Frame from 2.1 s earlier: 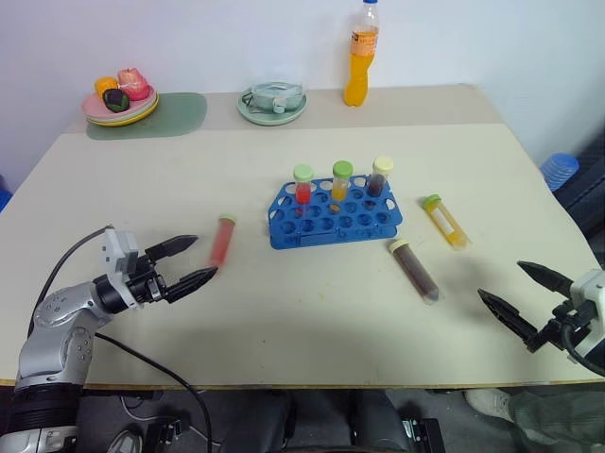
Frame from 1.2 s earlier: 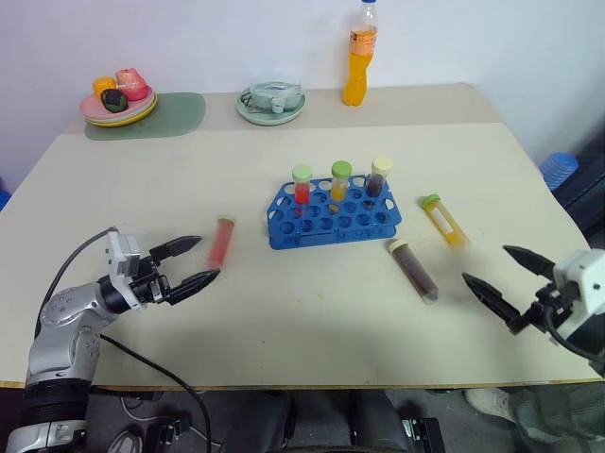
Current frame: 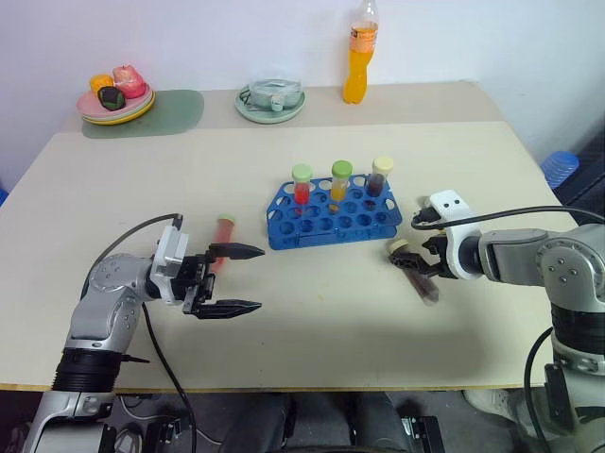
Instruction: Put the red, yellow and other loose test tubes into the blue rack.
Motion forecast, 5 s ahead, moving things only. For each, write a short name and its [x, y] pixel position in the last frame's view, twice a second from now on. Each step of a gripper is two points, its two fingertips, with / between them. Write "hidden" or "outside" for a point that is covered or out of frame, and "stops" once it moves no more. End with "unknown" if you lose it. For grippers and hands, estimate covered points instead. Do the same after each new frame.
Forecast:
brown test tube with cream cap: [414, 272] [414, 272] [414, 272] [393, 237] [372, 199] [374, 191] [373, 190] [373, 190] [380, 193] [379, 201] [379, 208]
yellow test tube with green cap: [445, 222] [444, 222] [441, 221] [439, 219] [438, 218] [434, 216] [432, 215] [432, 215] [432, 215] [436, 217] [439, 218]
red test tube with pale green cap: [220, 244] [220, 245] [216, 246] [215, 247] [214, 247] [211, 248] [209, 249] [209, 249] [209, 249] [212, 248] [214, 247]
left gripper: [265, 252]/[262, 305] [266, 257]/[264, 309] [266, 259]/[265, 310] [267, 258]/[267, 309] [268, 255]/[269, 305] [266, 233]/[279, 276] [267, 222]/[287, 259] [270, 224]/[290, 259] [273, 226]/[293, 261] [281, 228]/[300, 266] [290, 232]/[307, 272]
right gripper: [389, 257]/[424, 243] [389, 264]/[420, 251] [398, 262]/[420, 250] [376, 229]/[399, 218] [356, 189]/[380, 179] [360, 179]/[384, 173] [361, 177]/[384, 173] [362, 179]/[387, 173] [365, 182]/[398, 176] [378, 202]/[404, 188] [393, 215]/[414, 198]

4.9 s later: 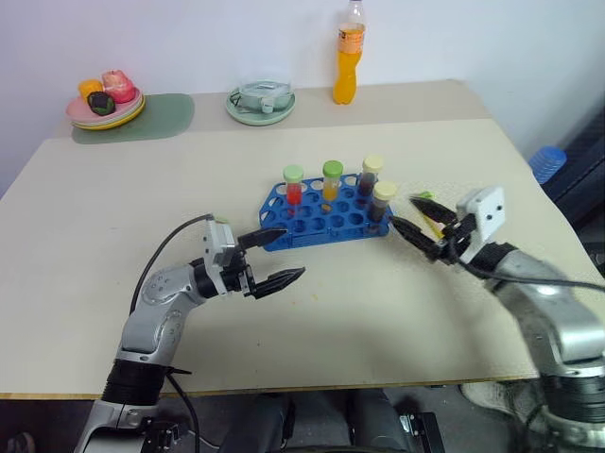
yellow test tube with green cap: [439, 218] [439, 218] [438, 217] [434, 217] [442, 217] [449, 223] [391, 203] [335, 188] [331, 190] stops
left gripper: [287, 230]/[305, 269] [302, 241]/[314, 283] [304, 244]/[317, 287] [303, 246]/[316, 288] [304, 247]/[316, 289] [303, 247]/[314, 290] [294, 248]/[306, 289] [286, 249]/[298, 289] [274, 241]/[290, 277] [262, 232]/[283, 265] [244, 243]/[265, 274]
right gripper: [389, 217]/[409, 198] [413, 206]/[435, 196] [423, 205]/[447, 195] [417, 216]/[444, 198] [427, 217]/[446, 204] [434, 222]/[452, 210] [375, 200]/[399, 189] [319, 184]/[345, 175] [316, 184]/[341, 177] [314, 184]/[337, 179] [319, 186]/[341, 181]

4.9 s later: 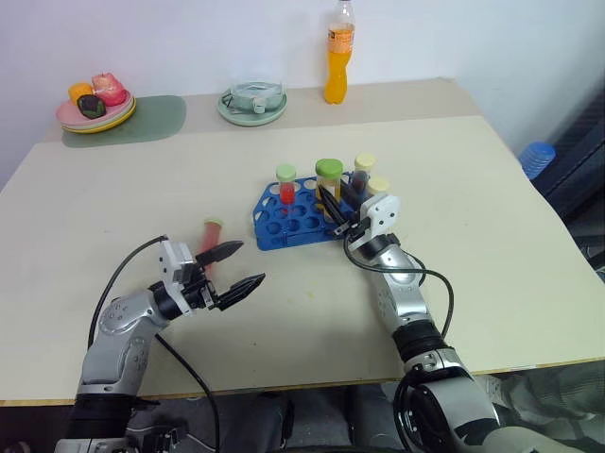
brown test tube with cream cap: [372, 204] [372, 204] [372, 204] [371, 205] [371, 206] [373, 207] [376, 208] [381, 208] stops
yellow test tube with green cap: [331, 193] [334, 195] [331, 195] [329, 201] [327, 204] [335, 211] [337, 211] [342, 210] stops
red test tube with pale green cap: [209, 248] [209, 248] [209, 248] [209, 248] [209, 248] [209, 248] [213, 247] [216, 245] [217, 244] stops
left gripper: [244, 243]/[266, 274] [242, 243]/[263, 276] [244, 239]/[264, 272] [244, 239]/[265, 271] [244, 240]/[265, 272] [244, 240]/[266, 271] [222, 218]/[250, 240] [196, 178]/[235, 176] [203, 206]/[237, 206] [209, 225]/[236, 226] [212, 230]/[231, 229]
right gripper: [319, 185]/[340, 180] [321, 189]/[343, 185] [319, 189]/[341, 184] [316, 195]/[338, 191] [313, 199]/[337, 186] [309, 207]/[342, 185] [349, 258]/[378, 229] [373, 258]/[393, 214] [370, 258]/[388, 214] [369, 259]/[386, 215] [369, 263]/[387, 218]

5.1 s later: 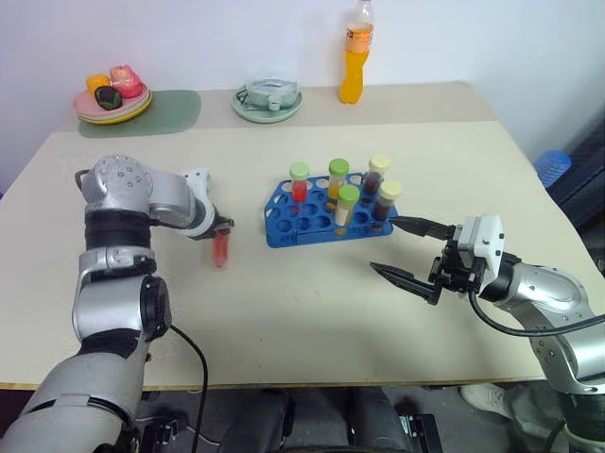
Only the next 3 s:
red test tube with pale green cap: [220, 243] [224, 177] [291, 188] [314, 199] [313, 204] [310, 210] [306, 214]
left gripper: [213, 231]/[230, 229] [214, 167]/[234, 168] [285, 174]/[303, 186] [307, 187]/[327, 195] [309, 193]/[328, 201] [306, 196]/[327, 209] [302, 189]/[334, 221]
right gripper: [369, 263]/[388, 219] [368, 262]/[387, 221] [382, 269]/[405, 231] [398, 266]/[425, 231] stops

